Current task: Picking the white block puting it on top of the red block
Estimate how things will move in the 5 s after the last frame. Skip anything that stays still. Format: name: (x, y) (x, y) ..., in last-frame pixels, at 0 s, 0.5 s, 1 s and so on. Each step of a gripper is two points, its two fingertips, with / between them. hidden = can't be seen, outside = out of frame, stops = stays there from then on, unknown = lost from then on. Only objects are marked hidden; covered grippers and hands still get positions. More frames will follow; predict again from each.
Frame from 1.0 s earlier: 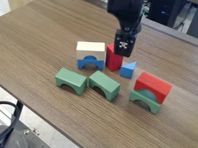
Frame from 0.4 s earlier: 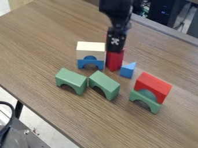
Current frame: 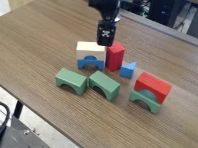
white wooden arch block: (91, 51) (91, 51) (91, 51) (91, 51) (97, 35) (119, 34) (148, 56) (154, 64) (159, 70) (159, 70) (159, 72)
black robot gripper: (104, 45)/(109, 31) (93, 47)/(96, 33) (88, 55)/(91, 41) (87, 60)/(89, 50) (92, 45)/(94, 36) (111, 44)/(115, 35) (135, 65)/(143, 56) (142, 73)/(150, 64) (146, 78)/(154, 69) (146, 78)/(154, 69) (146, 80)/(155, 70)

